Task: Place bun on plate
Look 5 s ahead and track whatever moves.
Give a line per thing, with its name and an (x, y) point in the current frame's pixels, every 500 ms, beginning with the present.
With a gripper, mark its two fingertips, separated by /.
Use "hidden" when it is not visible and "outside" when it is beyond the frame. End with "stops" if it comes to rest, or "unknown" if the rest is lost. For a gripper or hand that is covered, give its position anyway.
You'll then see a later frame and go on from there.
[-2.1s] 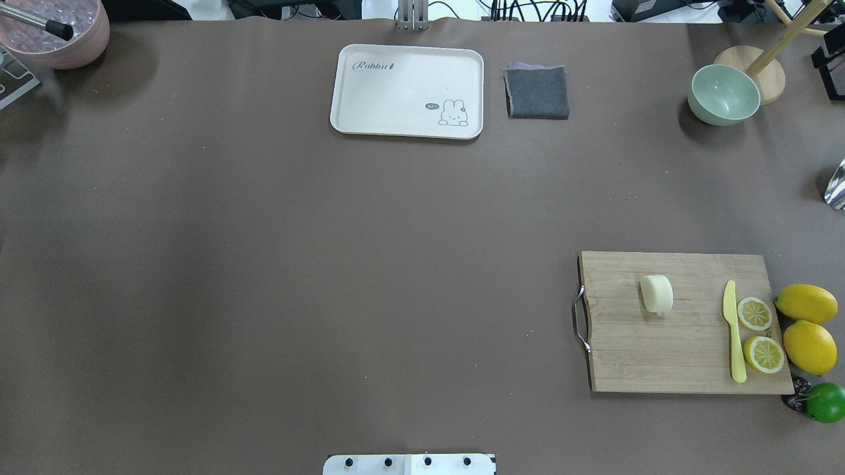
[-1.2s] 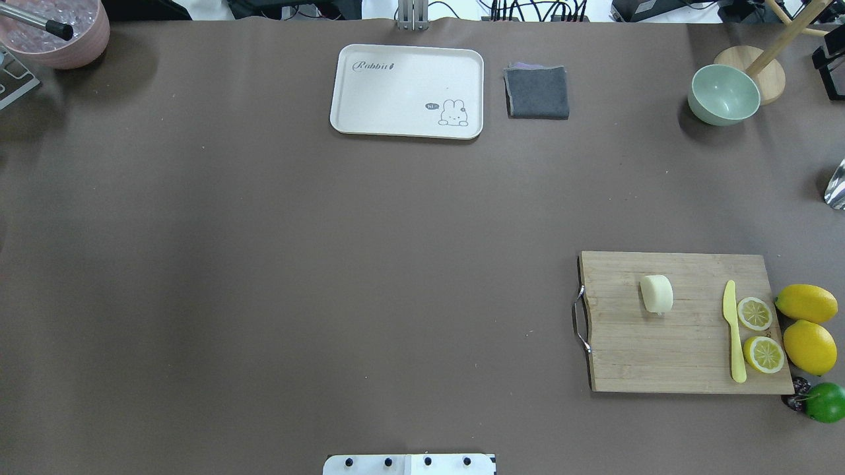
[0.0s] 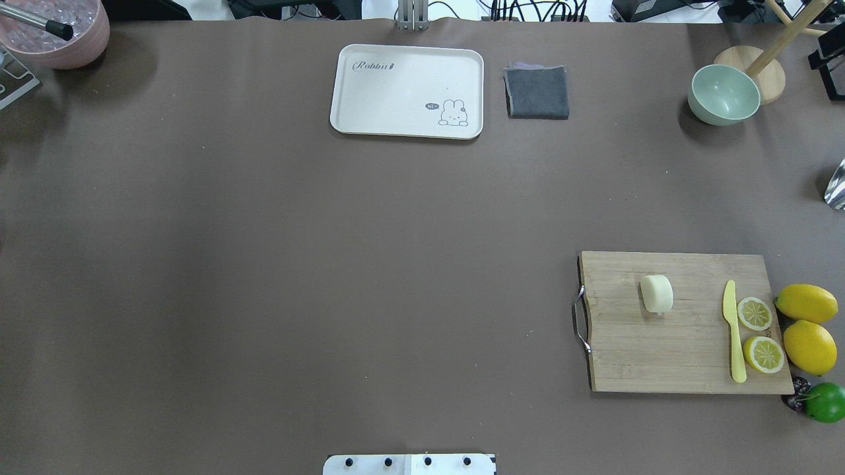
round cream plate: hidden hidden (0, 224) (4, 201) (47, 155) (137, 114) (278, 111) (368, 162) (387, 198) (406, 234) (413, 249)
left gripper: outside outside outside outside outside (86, 111)/(84, 118) (226, 114)/(224, 120) (316, 165)/(314, 171) (335, 196)/(333, 202) (354, 227)/(352, 232) (327, 206)/(311, 211)
right gripper: (809, 65)/(844, 61) (811, 65)/(844, 61) (810, 63)/(844, 60) (808, 63)/(844, 59) (795, 67)/(839, 61) (783, 72)/(833, 64) (778, 73)/(830, 65) (776, 73)/(828, 65) (772, 74)/(825, 66) (767, 76)/(822, 67) (763, 81)/(819, 72)

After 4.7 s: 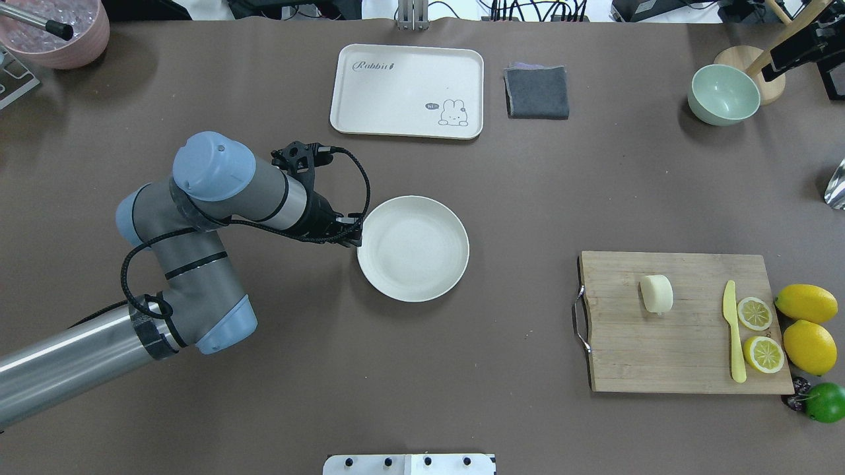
small white bun: (656, 293) (656, 293) (656, 293) (656, 293) (656, 293) (656, 293) (656, 293) (656, 293) (656, 293) (651, 287) (619, 254)
left gripper: (362, 239)/(359, 244) (306, 186)/(281, 190) (243, 136)/(197, 138) (73, 117)/(28, 117) outside outside outside outside outside outside outside
right gripper: (766, 77)/(821, 67) (762, 83)/(818, 74) (756, 94)/(812, 84) (727, 150)/(780, 142) (686, 198)/(740, 192) (645, 247)/(699, 241) (639, 275)/(694, 268) (643, 291)/(698, 284) (641, 301)/(688, 295) (638, 297)/(669, 293) (611, 262)/(637, 258)

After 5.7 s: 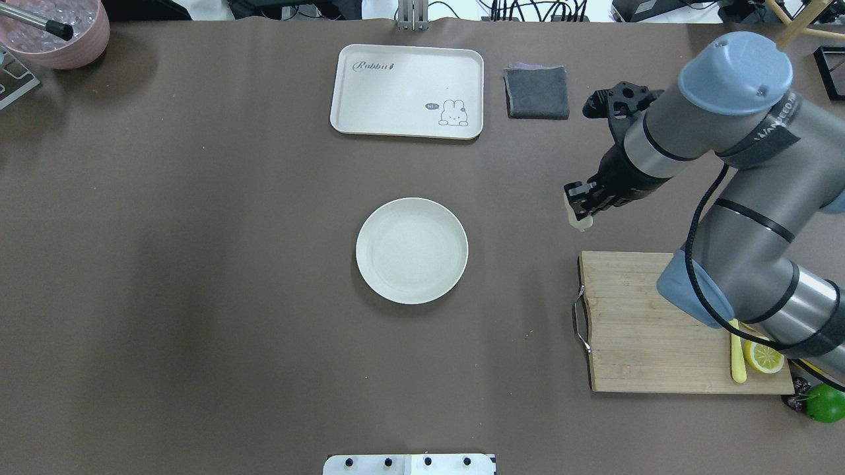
small white bun: (578, 211) (534, 200) (451, 215) (420, 232) (410, 246) stops
right gripper: (574, 216)/(594, 211) (531, 206)/(549, 200) (443, 226)/(464, 220) (410, 242)/(431, 236) (396, 256)/(427, 244) (394, 243)/(431, 229) (398, 211)/(437, 200) (468, 143)/(506, 132) (574, 66)/(626, 53) (670, 46)/(722, 35) (778, 57)/(823, 49)

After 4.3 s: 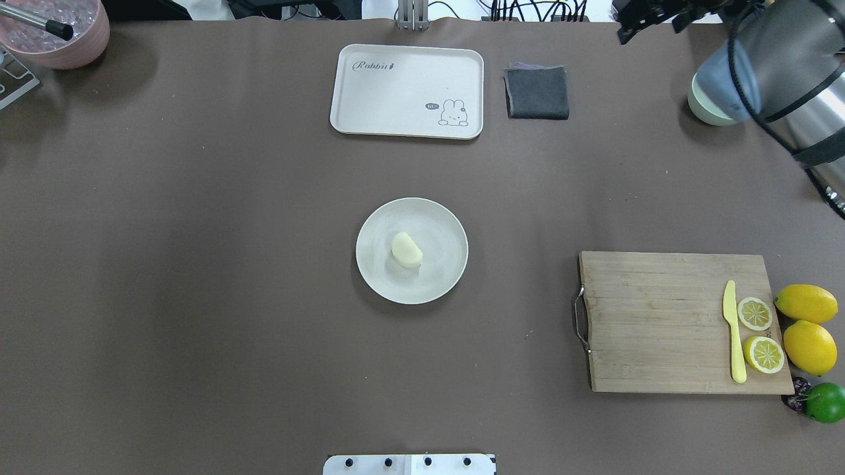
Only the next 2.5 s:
right gripper: (622, 41)/(677, 29) (730, 52)/(778, 43) (808, 61)/(844, 54) outside outside outside

